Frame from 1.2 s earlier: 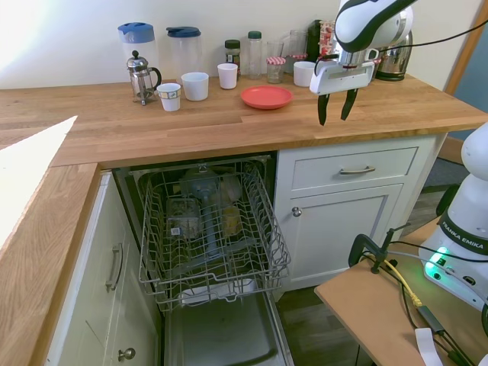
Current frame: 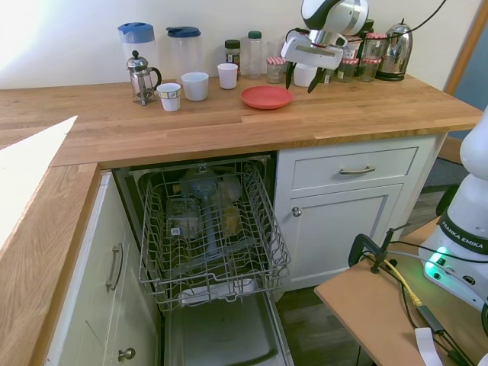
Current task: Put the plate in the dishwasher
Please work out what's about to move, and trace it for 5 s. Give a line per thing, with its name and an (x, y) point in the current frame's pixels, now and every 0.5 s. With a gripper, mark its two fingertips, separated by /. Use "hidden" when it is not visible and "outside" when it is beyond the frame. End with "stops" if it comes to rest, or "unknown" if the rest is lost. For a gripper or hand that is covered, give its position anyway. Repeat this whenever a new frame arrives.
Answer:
red plate: (266, 97) (266, 97) (266, 97) (265, 97) (252, 91) (239, 84) (229, 107) (220, 155) (210, 201) (200, 234) (196, 249)
robot gripper: (287, 89)/(309, 93) (284, 93)/(302, 98) (281, 97)/(295, 103) (283, 101)/(289, 105) (273, 89)/(278, 90) (263, 76)/(266, 74) (245, 93)/(247, 90) (221, 138)/(222, 135) (205, 186)/(205, 183) (193, 225)/(193, 221) (189, 246)/(190, 234)

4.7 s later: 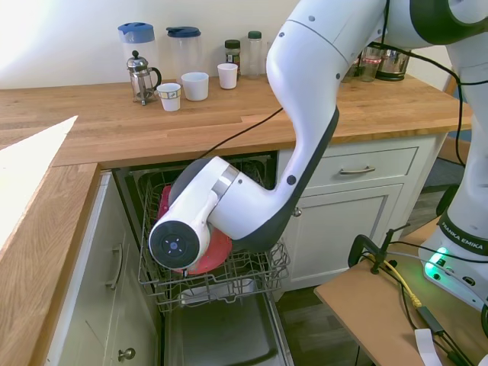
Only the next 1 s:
red plate: (195, 243) (196, 253) (201, 257)
robot gripper: (187, 237)/(188, 232) (190, 253)/(192, 237) (199, 241)/(197, 222)

